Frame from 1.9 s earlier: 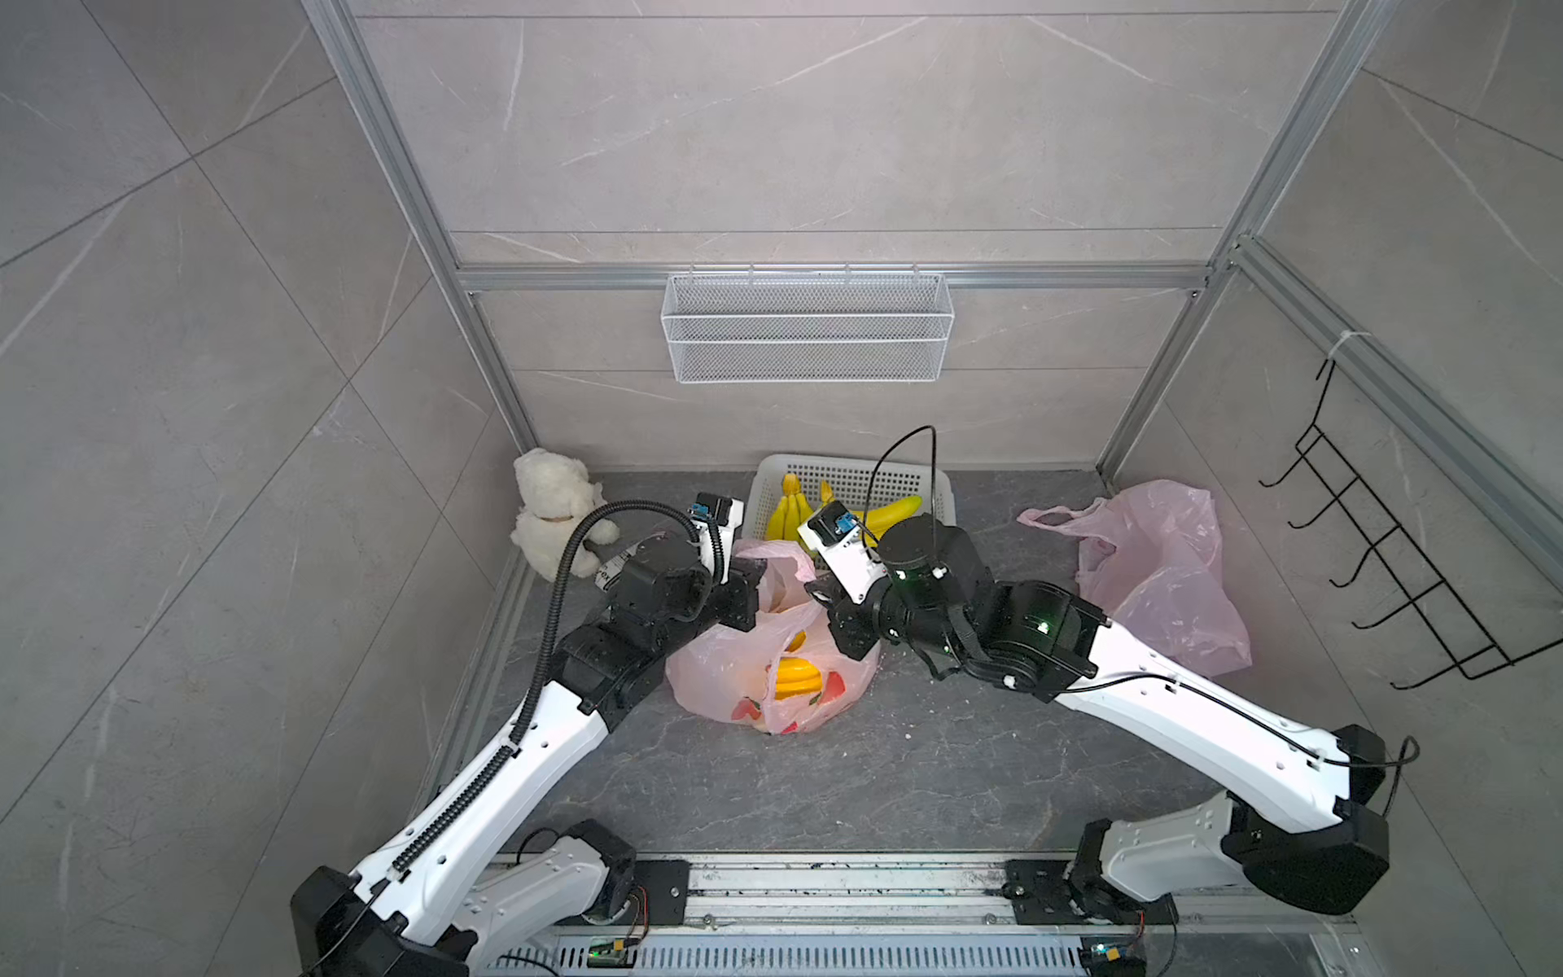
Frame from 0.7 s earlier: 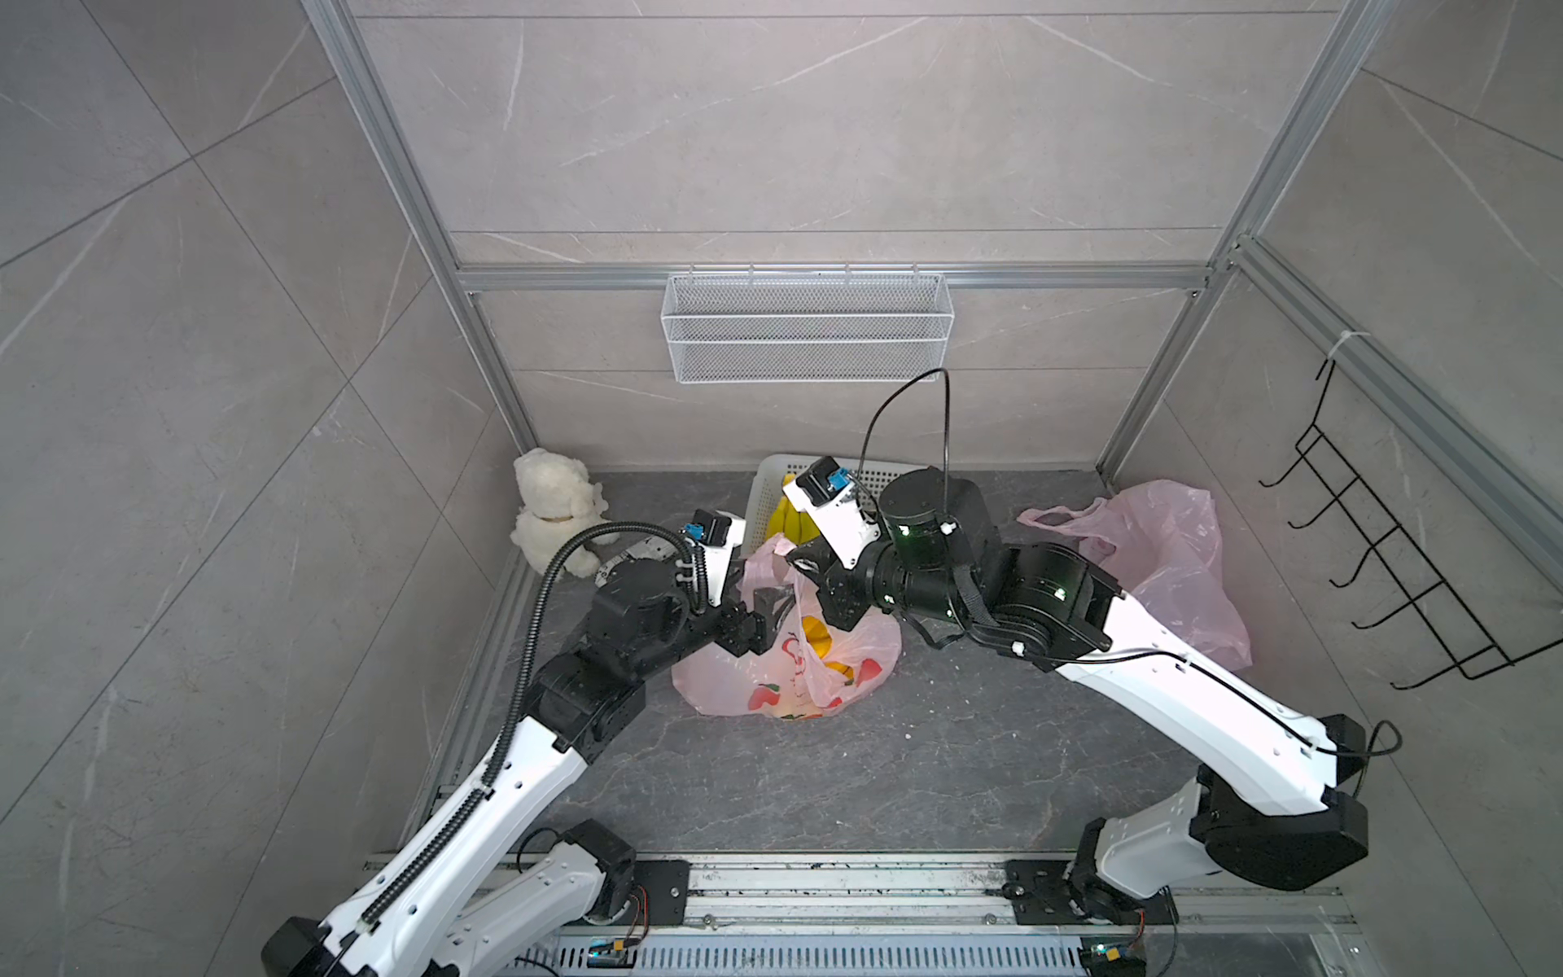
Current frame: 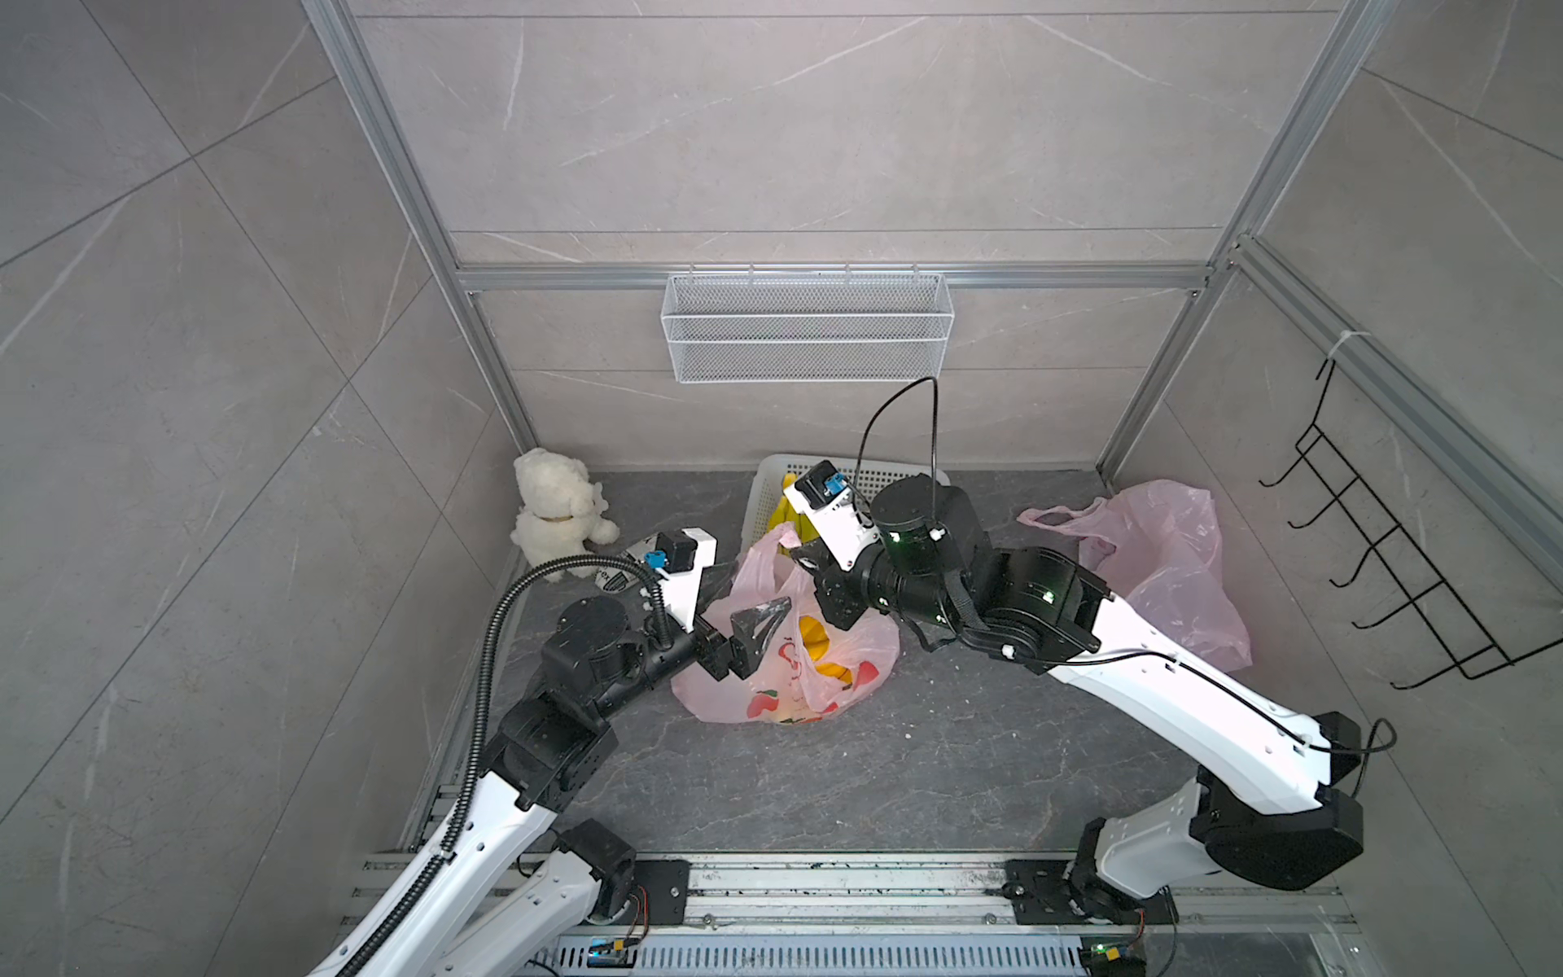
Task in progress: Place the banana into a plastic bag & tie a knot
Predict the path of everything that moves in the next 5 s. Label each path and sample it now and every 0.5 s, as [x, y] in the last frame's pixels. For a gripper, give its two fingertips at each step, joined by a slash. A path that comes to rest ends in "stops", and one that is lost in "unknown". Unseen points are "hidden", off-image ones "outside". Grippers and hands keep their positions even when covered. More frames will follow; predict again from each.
robot's left gripper: [743, 567]/[791, 603] [756, 564]/[806, 593] [776, 570]/[805, 587] [777, 574]/[798, 587] [757, 579]/[787, 597] [728, 598]/[773, 633] [731, 553]/[789, 597] [765, 562]/[812, 610] [737, 564]/[791, 618] [770, 545]/[818, 601] [791, 567]/[819, 604]
robot's right gripper: [794, 553]/[795, 553] [779, 569]/[780, 568] [781, 588]/[781, 587] [781, 588]/[782, 587] [785, 586]/[785, 585] [789, 572]/[790, 571] [784, 576]/[785, 575] [785, 574]/[786, 573] [789, 573]/[789, 572] [778, 588]/[778, 587] [776, 587]/[777, 586]

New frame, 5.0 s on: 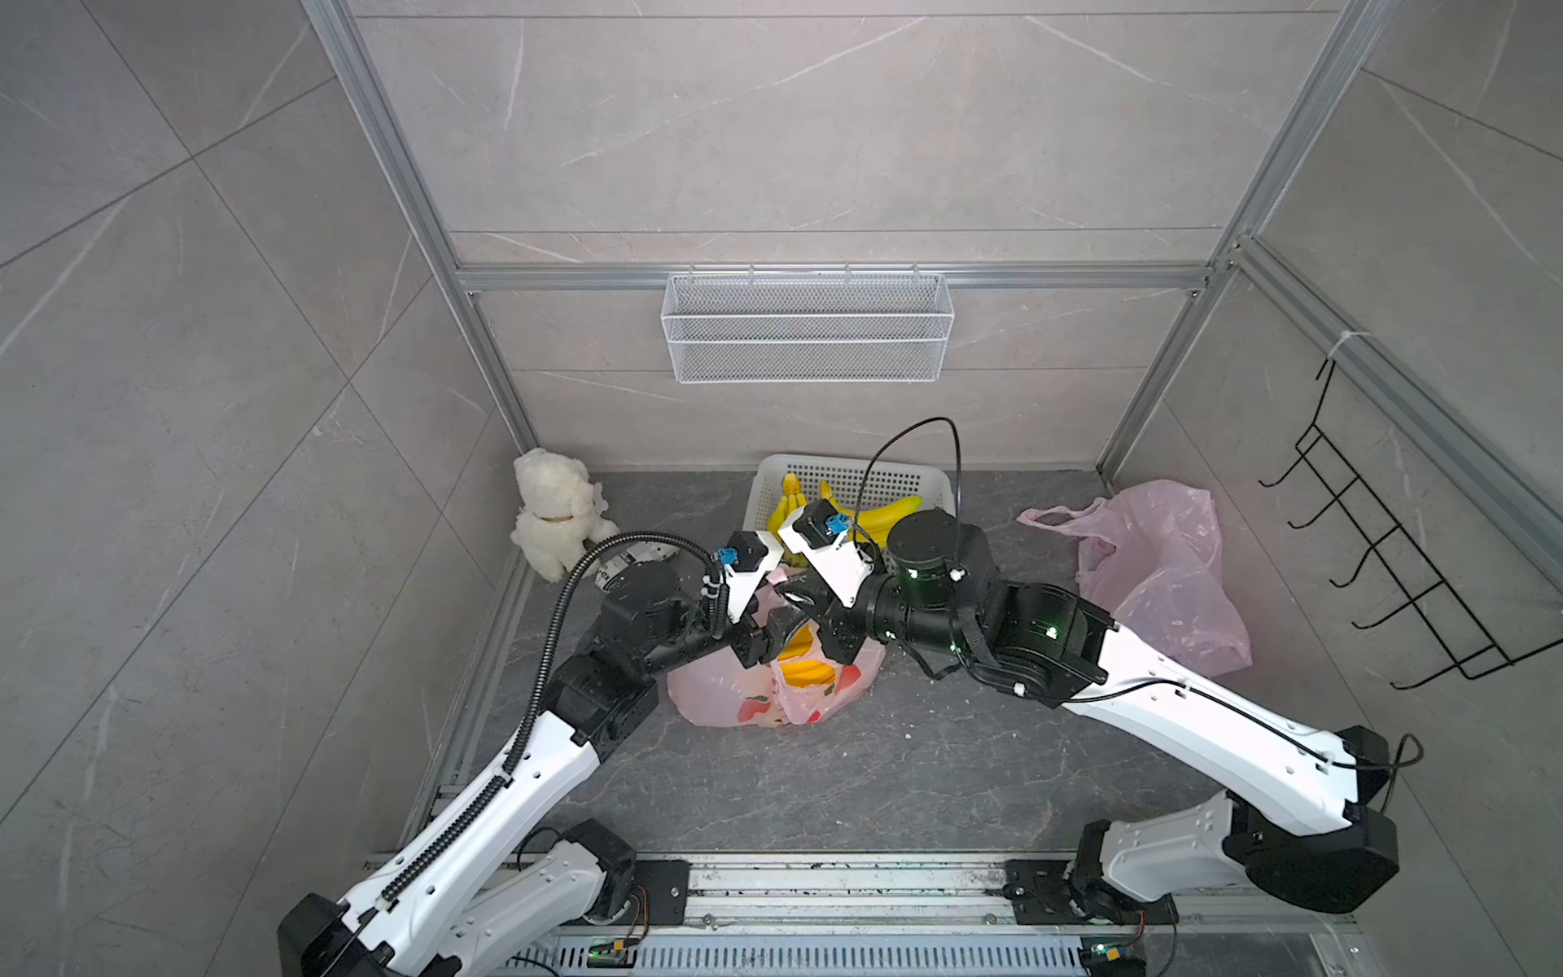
robot's left gripper: [791, 568]/[818, 605] [790, 586]/[799, 596] [776, 610]/[777, 611] [749, 639]/[750, 640] [728, 655]/[729, 655] [728, 655]/[729, 655] [728, 655]/[729, 655] [731, 646]/[732, 647] [780, 574]/[782, 574] [797, 602]/[798, 602] [792, 628]/[806, 640]
robot's right gripper: [777, 588]/[778, 587] [777, 592]/[778, 591] [818, 623]/[841, 600] [778, 681]/[795, 667] [751, 649]/[780, 641] [746, 633]/[772, 631] [747, 620]/[755, 621] [785, 620]/[786, 620] [834, 593]/[834, 593] [824, 595]/[825, 595] [806, 603]/[807, 603]

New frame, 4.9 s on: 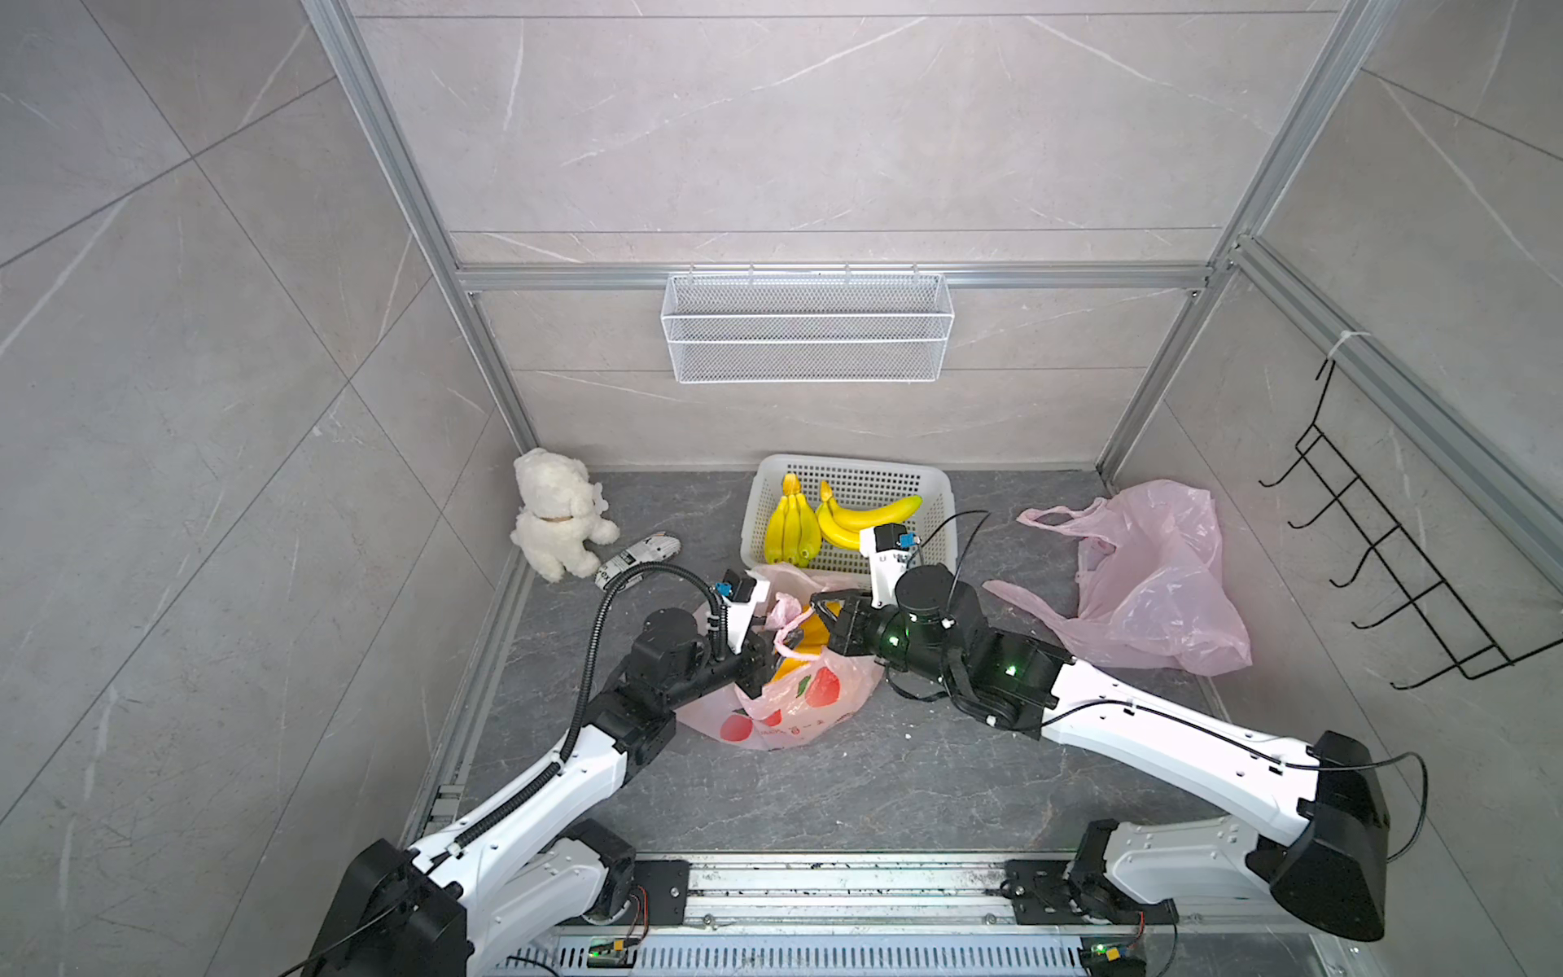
robot's left gripper: [790, 625]/[803, 635] [786, 633]/[808, 657] [786, 634]/[812, 664] [792, 618]/[819, 645] [809, 623]/[809, 623] [802, 628]/[803, 629] [811, 640]/[812, 641] stops
robot's right gripper: [812, 600]/[813, 600] [803, 607]/[803, 607] [795, 608]/[796, 608] [786, 614]/[786, 614] [788, 612]/[789, 612] [824, 587]/[853, 582] [780, 626]/[818, 602] [764, 627]/[795, 605] [800, 616]/[805, 613] [818, 625]/[819, 625] [832, 624]/[833, 623]

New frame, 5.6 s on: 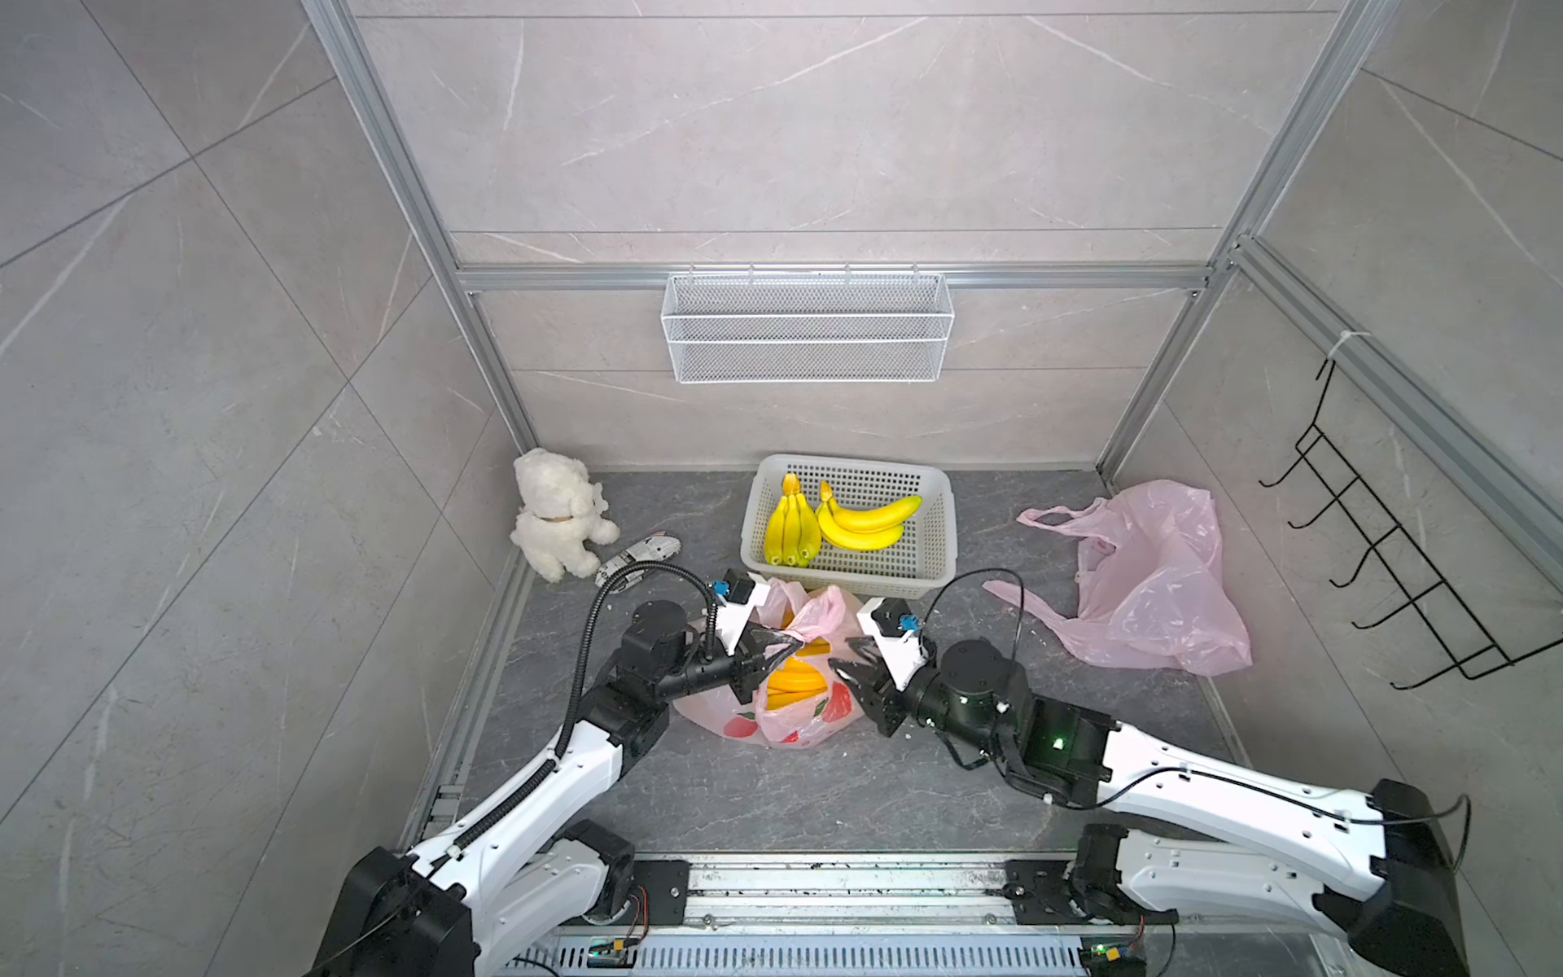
robot's right gripper: [830, 660]/[848, 642] [841, 567]/[882, 542] [825, 630]/[856, 600] [821, 674]/[843, 639] [801, 689]/[819, 646] [805, 686]/[812, 668] [816, 655]/[816, 654] [814, 655]/[814, 654] [812, 641]/[812, 640] [819, 626]/[819, 625] [814, 615]/[815, 614]

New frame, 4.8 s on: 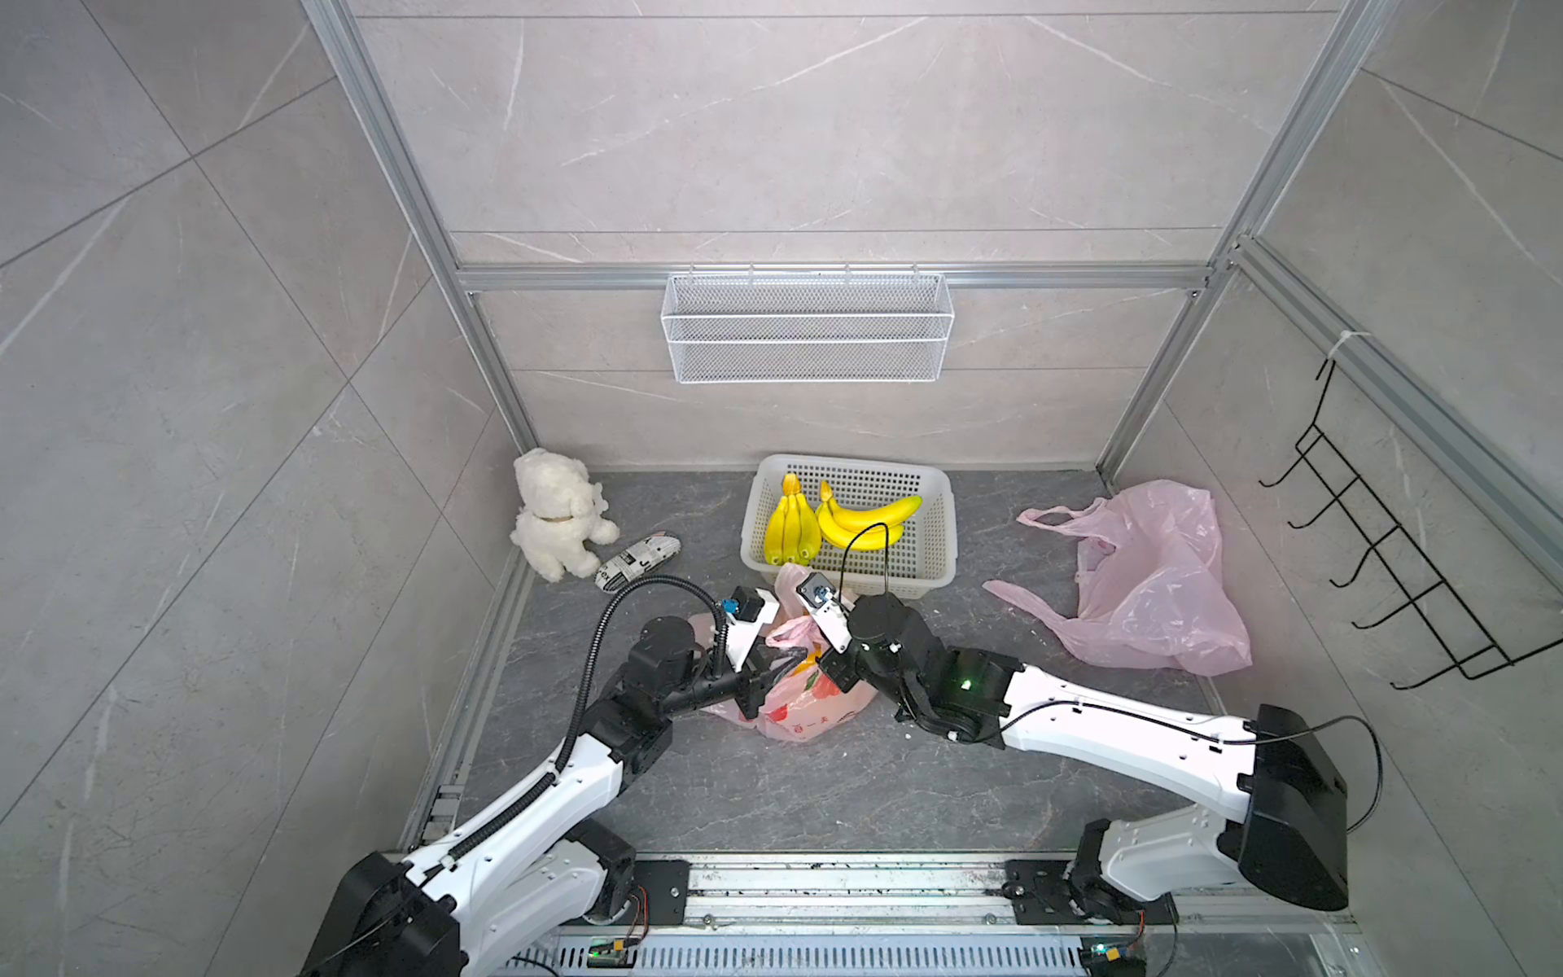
pink printed plastic bag: [789, 667] [794, 664] [804, 661] [815, 657] [822, 655] [817, 658] [814, 661] stops
robot's left gripper: [806, 654]/[807, 655] [835, 656]/[836, 657] [854, 635]/[855, 636] [843, 629]/[863, 648] [771, 610]/[814, 637] [772, 589]/[811, 600] [824, 636]/[852, 654] [814, 630]/[838, 644] [812, 618]/[831, 629] [826, 614]/[834, 619] [828, 614]/[829, 615]
robot's right gripper: [816, 616]/[816, 615] [818, 615]/[818, 614] [833, 591]/[834, 590] [836, 590]/[837, 590] [840, 594]/[841, 593] [839, 597]/[840, 596] stops

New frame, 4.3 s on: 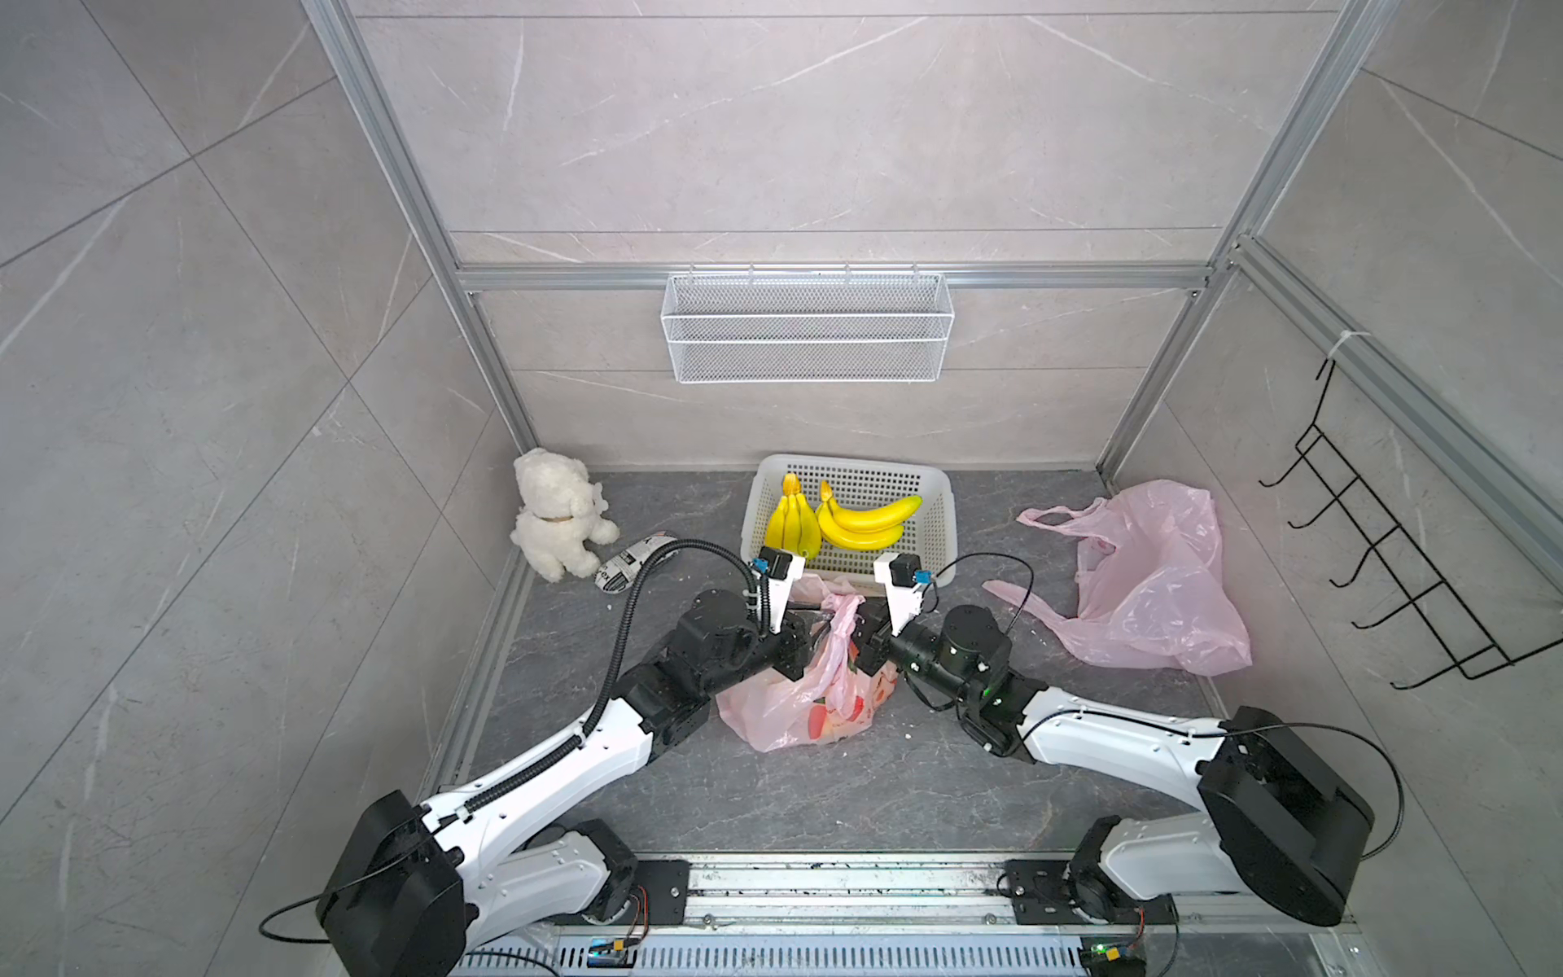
pink printed plastic bag: [806, 672] [808, 672] [811, 672] [813, 672] [813, 672] [813, 672] [812, 672] [808, 671] [802, 667] [770, 658] [734, 650]
robot's left gripper: [822, 611]/[837, 618] [829, 616]/[830, 616] [824, 614]/[825, 614] [835, 622]/[836, 623] [843, 629]/[843, 629] [841, 626]/[841, 626] [842, 628]/[843, 628] [816, 622]/[817, 623] [739, 619]/[740, 619] [696, 653]/[697, 653] [627, 583]/[628, 582]
robot's right gripper: [829, 600]/[830, 600] [828, 601]/[828, 601] [851, 613]/[876, 595] [850, 647]/[889, 621] [847, 636]/[892, 630] [857, 646]/[883, 642] [857, 635]/[873, 633] [883, 637]/[885, 637] [901, 651]/[902, 651] [906, 675]/[907, 675] [817, 626]/[818, 626]

